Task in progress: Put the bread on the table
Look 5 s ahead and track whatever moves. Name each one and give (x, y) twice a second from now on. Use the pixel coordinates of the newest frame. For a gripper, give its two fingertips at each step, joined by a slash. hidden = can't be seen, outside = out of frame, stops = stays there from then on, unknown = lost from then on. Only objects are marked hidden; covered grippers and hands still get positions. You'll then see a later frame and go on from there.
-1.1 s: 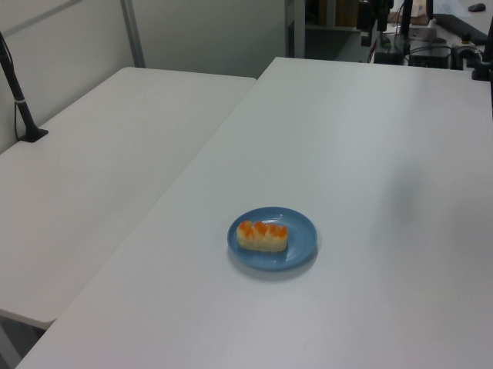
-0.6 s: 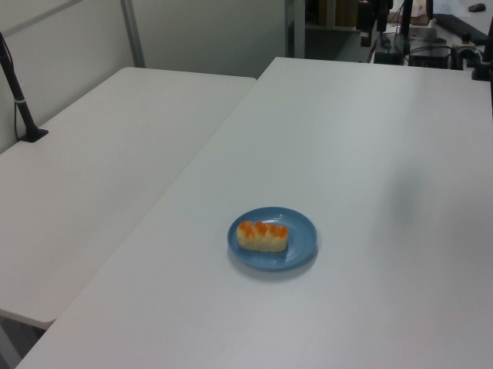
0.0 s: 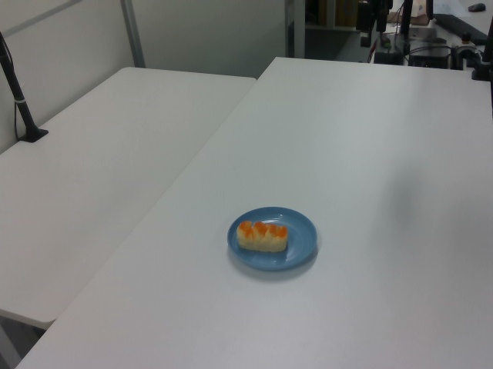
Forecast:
bread loaf with orange top: (262, 237) (262, 237) (262, 237) (262, 237) (262, 237) (262, 237) (261, 233) (254, 215) (269, 179) (300, 157) (311, 156)
gripper: (379, 31)/(365, 46) (378, 33)/(364, 47) (355, 60)/(344, 75) (323, 108)/(314, 127) (293, 182)/(280, 204) (279, 217)/(265, 240) (270, 231)/(262, 245) (258, 215)/(253, 224) (275, 179)/(270, 187) (306, 154)/(301, 162) (318, 142)/(308, 160)

